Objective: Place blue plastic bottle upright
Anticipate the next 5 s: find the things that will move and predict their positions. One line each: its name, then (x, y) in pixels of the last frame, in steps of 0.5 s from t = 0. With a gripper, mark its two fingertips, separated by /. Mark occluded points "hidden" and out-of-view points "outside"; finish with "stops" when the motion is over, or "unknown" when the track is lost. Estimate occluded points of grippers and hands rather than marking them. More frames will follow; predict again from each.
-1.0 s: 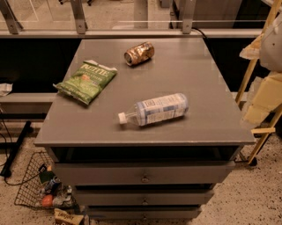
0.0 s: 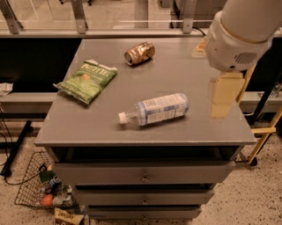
clear plastic bottle with blue label: (156, 110) (156, 110) (156, 110) (156, 110) (156, 110) (156, 112) (157, 101) (156, 86) (155, 74) (154, 74) (159, 71)
robot gripper with yellow fingers: (217, 120)/(196, 54) (188, 123)/(162, 66) (168, 128)/(148, 78) (161, 130)/(148, 88) (155, 124)/(151, 102) (155, 123)/(152, 105) (154, 112)/(153, 93) (153, 97)/(154, 78) (150, 83)/(152, 66) (148, 83)/(151, 66) (152, 80)/(155, 64)

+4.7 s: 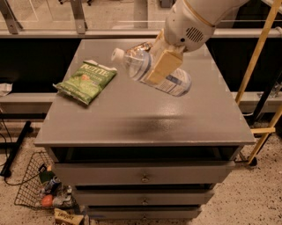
clear plastic bottle with blue label: (154, 73) (162, 69) (170, 65) (173, 54) (170, 55) (166, 61) (165, 64) stops
robot gripper with yellow fingers: (148, 83)/(151, 66) (155, 78)/(156, 63) (161, 73)/(162, 60) (164, 61)/(167, 49) (161, 60)/(165, 49) (158, 65)/(162, 54) (156, 68)/(161, 58) (156, 69)/(162, 60) (156, 71)/(164, 59) (155, 74)/(168, 55) (149, 79)/(172, 49)

